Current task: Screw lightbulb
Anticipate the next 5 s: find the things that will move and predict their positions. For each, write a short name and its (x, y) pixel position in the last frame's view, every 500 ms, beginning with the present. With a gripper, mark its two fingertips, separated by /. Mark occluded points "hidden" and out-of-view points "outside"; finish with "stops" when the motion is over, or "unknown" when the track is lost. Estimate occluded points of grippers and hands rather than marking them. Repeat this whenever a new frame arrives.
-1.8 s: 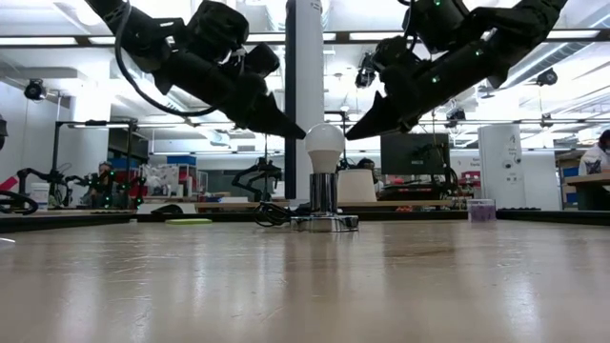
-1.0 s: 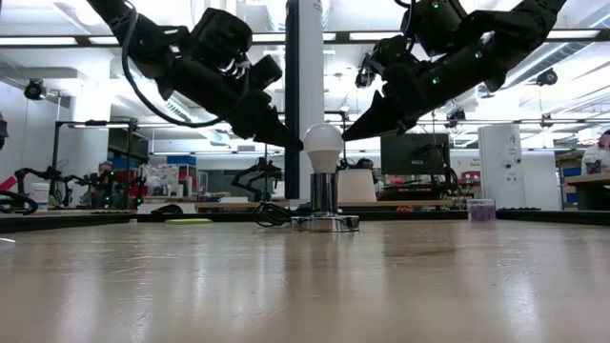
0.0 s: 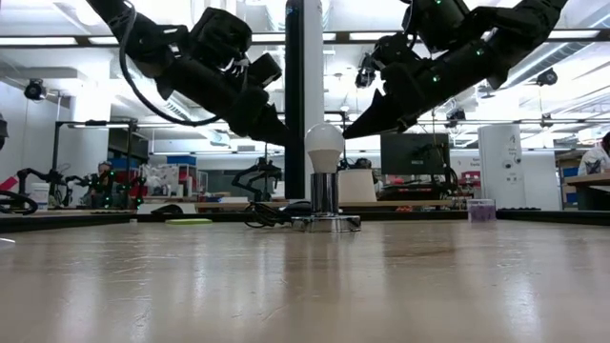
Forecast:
robot's right gripper: (346, 135)/(346, 135) (347, 132)/(347, 132) (349, 137)/(349, 137) (346, 137)/(346, 137) (349, 140)/(349, 140) (347, 138)/(347, 138) (348, 138)/(348, 138) (348, 138)/(348, 138) (353, 143)/(353, 143) (349, 142)/(349, 142) (354, 147)/(354, 147)

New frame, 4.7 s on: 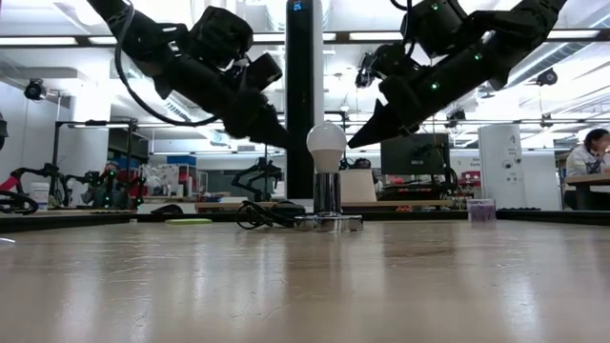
robot's left gripper: (305, 147)/(305, 147) (305, 146)/(305, 146) (307, 145)/(307, 145) (306, 140)/(306, 140) (302, 142)/(302, 142) (305, 151)/(305, 151) (298, 157)/(298, 157) (307, 147)/(307, 147) (308, 141)/(308, 141) (303, 144)/(303, 144) (309, 143)/(309, 143)
robot's right gripper: (351, 143)/(351, 143) (352, 144)/(352, 144) (350, 141)/(350, 141) (351, 141)/(351, 141) (351, 140)/(351, 140) (350, 135)/(350, 135) (350, 124)/(350, 124) (350, 139)/(350, 139) (353, 142)/(353, 142) stops

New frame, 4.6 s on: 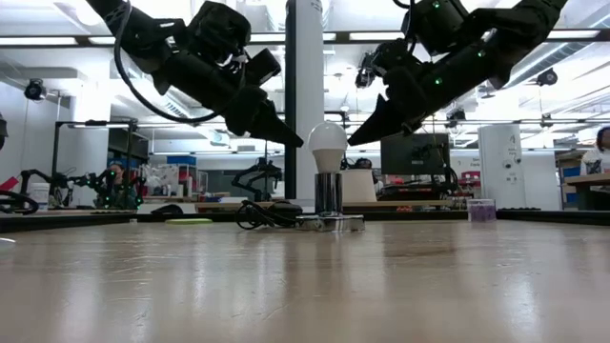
white light bulb: (328, 151) (328, 151) (329, 151) (329, 151) (328, 151) (328, 151) (327, 151) (326, 151) (329, 175) (332, 199) (335, 205)
chrome lamp base with socket: (330, 209) (330, 209) (330, 209) (329, 209) (329, 209) (329, 209) (328, 209) (327, 209) (321, 209) (316, 209) (315, 209)
robot's left gripper: (302, 144)/(302, 144) (308, 140)/(308, 140) (306, 144)/(306, 144) (314, 129)/(314, 129) (306, 131)/(306, 131) (308, 133)/(308, 133) (303, 141)/(303, 141) (308, 150)/(308, 150) (314, 128)/(314, 128) (302, 138)/(302, 138) (286, 159)/(286, 159)
robot's right gripper: (352, 141)/(352, 141) (352, 145)/(352, 145) (352, 137)/(352, 137) (355, 139)/(355, 139) (357, 128)/(357, 128) (352, 139)/(352, 139) (350, 138)/(350, 138) (348, 138)/(348, 138) (349, 135)/(349, 135) (355, 135)/(355, 135) (361, 143)/(361, 143)

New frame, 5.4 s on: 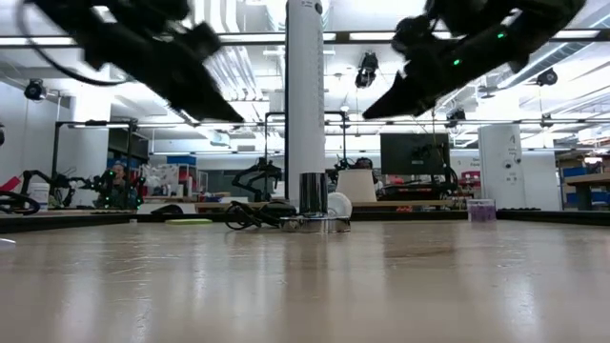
white light bulb: (336, 207) (340, 208) (344, 208) (340, 208) (330, 208) (324, 208) (333, 208) (336, 208) (323, 208) (335, 208) (345, 209)
robot's left gripper: (248, 132)/(248, 132) (190, 85)/(190, 85) (176, 80)/(176, 80) (180, 96)/(180, 96) (183, 116)/(183, 116) (184, 134)/(184, 134) (184, 147)/(184, 147) (183, 156)/(183, 156) (182, 164)/(182, 164) (181, 170)/(181, 170) (180, 171)/(180, 171)
robot's right gripper: (363, 120)/(363, 120) (400, 78)/(400, 78) (447, 45)/(447, 45) outside (491, 32)/(491, 32) stops

